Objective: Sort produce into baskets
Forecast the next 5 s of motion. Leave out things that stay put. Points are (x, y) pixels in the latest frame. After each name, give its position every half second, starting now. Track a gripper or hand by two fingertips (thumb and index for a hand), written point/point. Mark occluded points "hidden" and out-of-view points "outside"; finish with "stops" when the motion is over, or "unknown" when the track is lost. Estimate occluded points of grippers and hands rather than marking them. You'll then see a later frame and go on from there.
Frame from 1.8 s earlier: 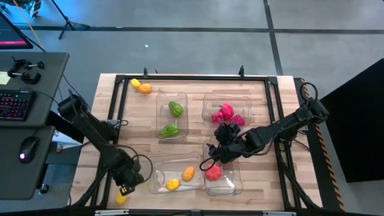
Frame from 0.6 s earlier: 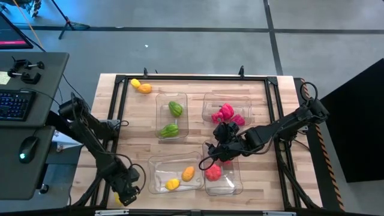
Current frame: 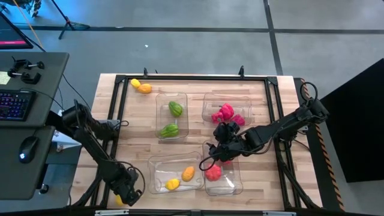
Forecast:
yellow mango: (121, 199) (122, 200) (130, 192) (161, 169) (174, 169) (180, 175) (186, 182) stops
robot's left gripper: (117, 192)/(125, 200) (119, 194)/(127, 202) (128, 192)/(131, 196) (162, 161)/(163, 164) (181, 165)/(184, 170) (184, 166)/(187, 175) (172, 131)/(173, 141) (148, 100)/(156, 104) (148, 86)/(159, 85) (144, 77)/(156, 77) (142, 82)/(154, 83)
robot's right gripper: (207, 143)/(217, 130) (207, 143)/(216, 130) (208, 146)/(217, 133) (212, 145)/(221, 131) (214, 147)/(222, 133) (214, 147)/(222, 134) (210, 145)/(219, 133) (202, 120)/(213, 113) (207, 100)/(218, 91) (211, 86)/(220, 79) (209, 83)/(218, 77)

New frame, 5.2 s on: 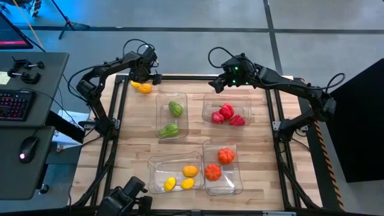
orange mango: (144, 88) (145, 89) (145, 89) (145, 89) hidden hidden hidden (164, 99) (168, 128) (171, 156) (174, 167)
robot's left gripper: (143, 83)/(154, 85) (141, 85)/(152, 88) (141, 87)/(150, 93) (143, 86)/(151, 93) (142, 89)/(150, 96) (144, 89)/(150, 94) (137, 70)/(144, 73) (165, 102)/(170, 106) (174, 152)/(176, 158) (174, 162)/(177, 170) (178, 160)/(181, 169)
robot's right gripper: (209, 83)/(218, 77) (209, 83)/(218, 77) (209, 83)/(218, 77) (208, 83)/(218, 77) (207, 86)/(216, 80) (207, 86)/(216, 80) (207, 86)/(216, 79) (207, 88)/(216, 80) (207, 108)/(214, 99) (205, 135)/(214, 126) (207, 142)/(215, 132)

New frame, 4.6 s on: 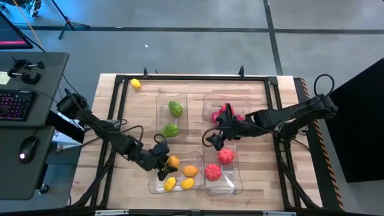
orange mango: (172, 162) (175, 168) (178, 175) stops
robot's left gripper: (175, 162)/(178, 169) (178, 161)/(181, 171) (174, 136)/(177, 144) (145, 88)/(156, 92) (133, 83)/(144, 79) (132, 87)/(142, 81) (132, 87)/(141, 79) (131, 87)/(140, 79) (133, 85)/(141, 77) (132, 87)/(141, 79) (132, 87)/(137, 80)
robot's right gripper: (206, 138)/(214, 128) (207, 141)/(215, 131) (203, 136)/(212, 126) (197, 103)/(207, 98) (207, 82)/(216, 75) (214, 71)/(223, 67) (213, 72)/(222, 68) (213, 72)/(222, 68) (214, 75)/(222, 69) (216, 80)/(224, 74) (218, 83)/(225, 77)

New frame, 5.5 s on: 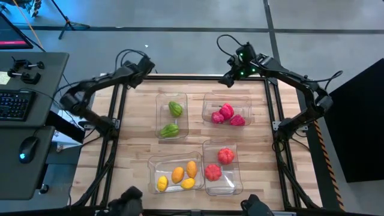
yellow mango: hidden (179, 83) (177, 138) (167, 159) (168, 157) (164, 164) (161, 168) stops
robot's left gripper: (135, 74)/(138, 71) (177, 83)/(180, 85) (177, 138)/(178, 142) (166, 160)/(167, 164) (167, 157)/(168, 162) (178, 160)/(178, 171) (165, 104)/(170, 119) (159, 107)/(160, 118) (154, 111)/(155, 120) stops
robot's right gripper: (218, 82)/(225, 76) (214, 75)/(221, 68) (212, 90)/(212, 82) (212, 122)/(217, 112) (227, 139)/(231, 126) (237, 136)/(242, 123) (256, 127)/(259, 114) (254, 121)/(257, 109) (247, 125)/(251, 114) (239, 133)/(237, 123) (251, 128)/(245, 116)

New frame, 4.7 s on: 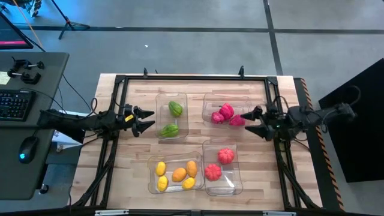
robot's right gripper: (243, 128)/(239, 117) (249, 131)/(244, 119) (243, 136)/(240, 122) stops

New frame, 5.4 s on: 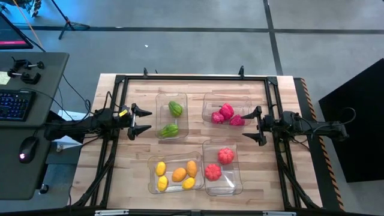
human hand: outside outside outside outside outside outside outside (8, 172)/(25, 162) (12, 156)/(26, 144) (15, 152)/(26, 140) (16, 152)/(25, 140)

